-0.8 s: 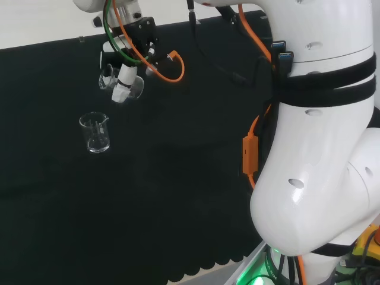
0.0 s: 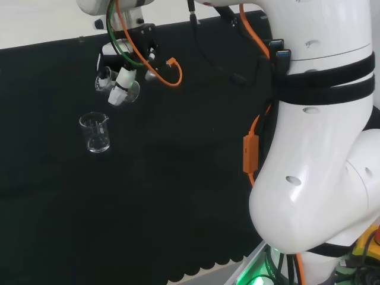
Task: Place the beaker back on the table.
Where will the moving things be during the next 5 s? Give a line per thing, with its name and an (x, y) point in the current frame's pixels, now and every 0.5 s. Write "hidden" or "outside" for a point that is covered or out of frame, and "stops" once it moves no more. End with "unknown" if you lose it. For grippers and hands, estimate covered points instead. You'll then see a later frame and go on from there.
clear glass beaker: (118, 85) (128, 87) (132, 89) (133, 93) (133, 97) (130, 101) (124, 105) (127, 105) (128, 107) (129, 109) (131, 110)
robot's hand: (108, 91) (118, 92) (119, 94) (123, 97) (123, 101) (119, 102) (113, 107) (112, 108) (117, 107) (116, 109) (119, 112)

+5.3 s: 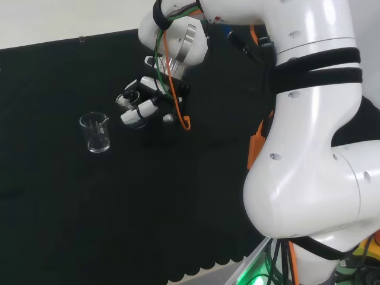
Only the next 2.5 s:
robot's hand: (121, 113) (124, 114) (129, 112) (125, 109) (127, 98) (132, 92)

